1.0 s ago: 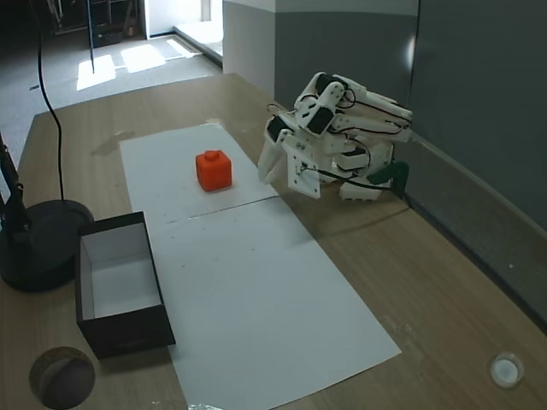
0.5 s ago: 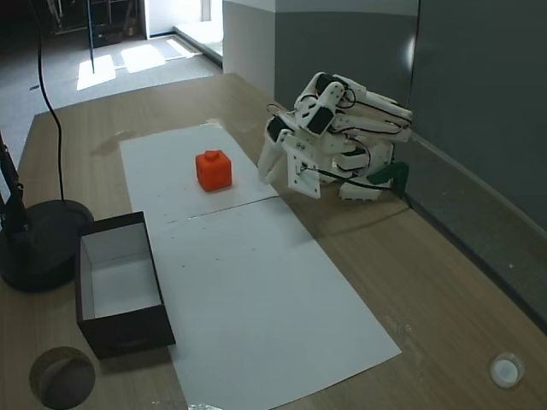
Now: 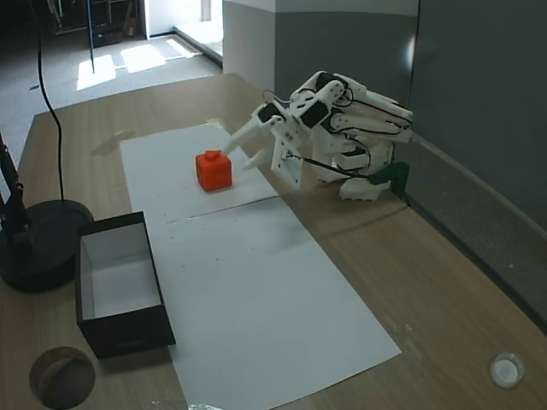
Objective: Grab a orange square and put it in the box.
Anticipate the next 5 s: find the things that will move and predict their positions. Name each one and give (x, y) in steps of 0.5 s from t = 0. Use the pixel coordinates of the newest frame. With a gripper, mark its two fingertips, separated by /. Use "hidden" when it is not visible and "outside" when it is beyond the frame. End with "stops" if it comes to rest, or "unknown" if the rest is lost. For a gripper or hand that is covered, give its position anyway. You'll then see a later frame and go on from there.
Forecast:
orange cube: (214, 171) (214, 171) (214, 171) (214, 171) (214, 172) (176, 187) (137, 203) (121, 227) (124, 259) (126, 290) (126, 290)
white robot gripper: (224, 153)/(244, 168) (206, 99)/(235, 134) (193, 145)/(227, 161) (182, 149)/(220, 165) (197, 167)/(222, 174) (158, 182)/(190, 184) (120, 196)/(158, 194) (95, 210)/(141, 211) (104, 181)/(144, 188) (164, 103)/(170, 107) (254, 28)/(255, 31)

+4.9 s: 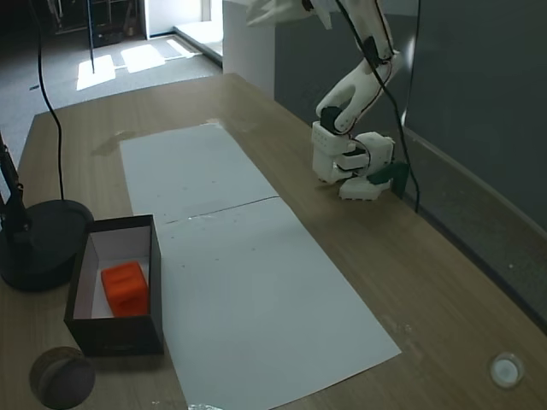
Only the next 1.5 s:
white robot gripper: (247, 22)/(249, 26) (280, 49)/(280, 54) (249, 100)/(249, 104) (252, 158)/(255, 162)

